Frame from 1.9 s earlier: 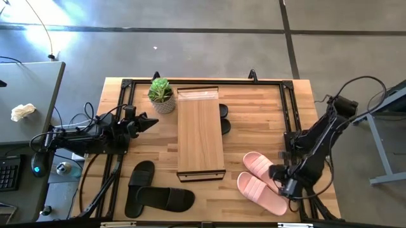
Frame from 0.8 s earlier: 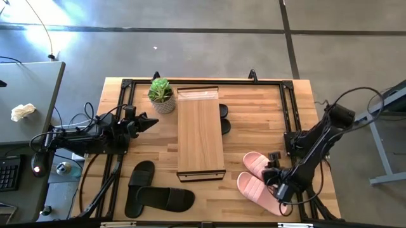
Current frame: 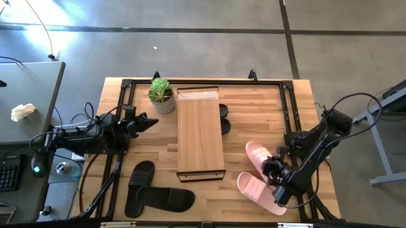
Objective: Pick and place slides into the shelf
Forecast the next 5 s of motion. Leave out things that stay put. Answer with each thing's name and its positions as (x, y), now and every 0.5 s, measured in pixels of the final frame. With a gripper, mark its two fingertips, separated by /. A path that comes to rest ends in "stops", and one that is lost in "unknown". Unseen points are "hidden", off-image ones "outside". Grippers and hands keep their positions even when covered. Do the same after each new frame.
pink slide sandal: (264, 165) (257, 154) (248, 150) (235, 152) (228, 152) stops
robot's right gripper: (268, 157)/(268, 157) (258, 151)/(258, 151) (247, 146)/(247, 146) (233, 147)/(233, 147) (226, 147)/(226, 147) (226, 150)/(225, 149) (227, 147)/(225, 143) (238, 158)/(239, 154) (251, 168)/(252, 168) (247, 171)/(247, 171) (246, 168)/(246, 168)

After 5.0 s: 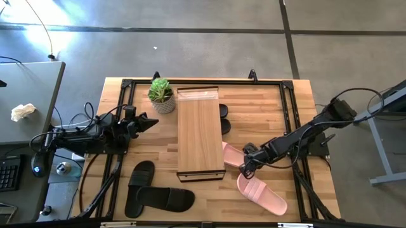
pink slide sandal: (225, 153) (219, 150) (213, 148) (207, 146) (206, 146) (206, 146) stops
robot's right gripper: (246, 168)/(246, 168) (243, 157)/(243, 157) (237, 150)/(237, 150) (233, 147)/(233, 147) (233, 147)/(233, 147) (235, 144)/(235, 144) (229, 150)/(229, 150) (236, 152)/(236, 152) (260, 179)/(260, 179) (264, 196)/(266, 195) (255, 198)/(259, 197)

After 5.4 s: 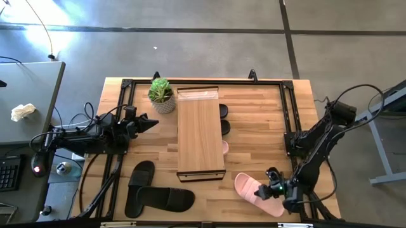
pink slide sandal: (259, 194) (258, 191) (258, 181) (260, 166) (254, 158) (247, 159) (240, 161) (234, 163) (231, 163) stops
robot's left gripper: (159, 122)/(159, 122) (159, 122)/(159, 122) (159, 122)/(159, 122) (159, 122)/(159, 122) (159, 122)/(159, 122) (159, 122)/(159, 122) (159, 122)/(159, 122) (159, 122)/(159, 122) (159, 122)/(159, 122) (159, 122)/(159, 122) (149, 126)/(149, 126)
robot's right gripper: (255, 194)/(260, 193) (253, 186)/(256, 186) (253, 183)/(253, 183) (258, 163)/(258, 163) (247, 156)/(247, 156) (240, 157)/(240, 157) (236, 160)/(236, 160) (230, 162)/(230, 162) (226, 163)/(226, 163) stops

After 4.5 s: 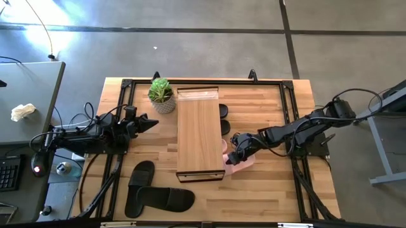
robot's left gripper: (159, 122)/(159, 122) (149, 126)/(149, 126) (154, 138)/(154, 138) (161, 157)/(161, 157) (174, 164)/(174, 164) (175, 161)/(175, 161) (175, 161)/(175, 161) (178, 157)/(178, 157) (180, 150)/(180, 150) stops
robot's right gripper: (226, 164)/(228, 163) (227, 165)/(229, 164) (229, 161)/(231, 160) (238, 157)/(240, 155) (245, 150)/(247, 149) (239, 139)/(239, 139) (229, 142)/(229, 142) (227, 142)/(227, 142) (228, 144)/(228, 144) (230, 140)/(230, 140) (257, 143)/(257, 143)

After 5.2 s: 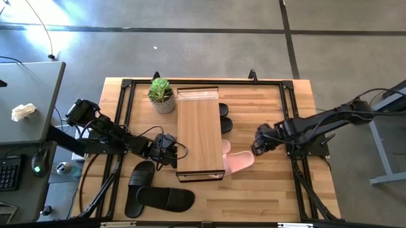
pink slide sandal: (228, 164) (228, 164) (221, 165) (214, 165) (206, 165) (203, 165) stops
robot's left gripper: (180, 149)/(180, 149) (180, 149)/(180, 149) (180, 149)/(180, 149) (180, 149)/(180, 149) (180, 149)/(180, 149) (179, 149)/(179, 149) (179, 148)/(179, 148) (179, 148)/(179, 148) (179, 149)/(179, 149) (175, 147)/(175, 147) (167, 141)/(167, 141)
robot's right gripper: (260, 148)/(260, 148) (256, 157)/(256, 157) (246, 162)/(246, 162) (240, 163)/(240, 163) (234, 166)/(234, 166) (230, 166)/(230, 166) (235, 162)/(235, 162) (235, 145)/(235, 145) (230, 146)/(230, 146) (229, 147)/(229, 147) (234, 134)/(234, 134)

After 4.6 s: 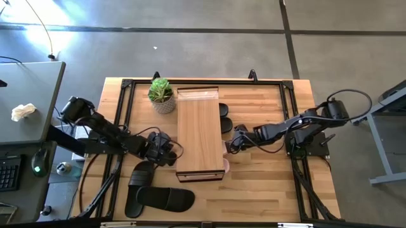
robot's left gripper: (173, 146)/(173, 146) (166, 139)/(166, 139) (164, 136)/(164, 136) (169, 131)/(169, 131) (174, 132)/(174, 132) (174, 130)/(174, 130) (166, 128)/(166, 128) (165, 127)/(165, 127) (165, 127)/(165, 127) (165, 129)/(165, 129) (160, 156)/(160, 156)
robot's right gripper: (230, 146)/(230, 146) (237, 130)/(237, 130) (236, 122)/(236, 122) (236, 122)/(236, 122) (236, 123)/(236, 123) (235, 122)/(235, 122) (230, 124)/(230, 124) (230, 126)/(230, 126) (231, 112)/(231, 112) stops

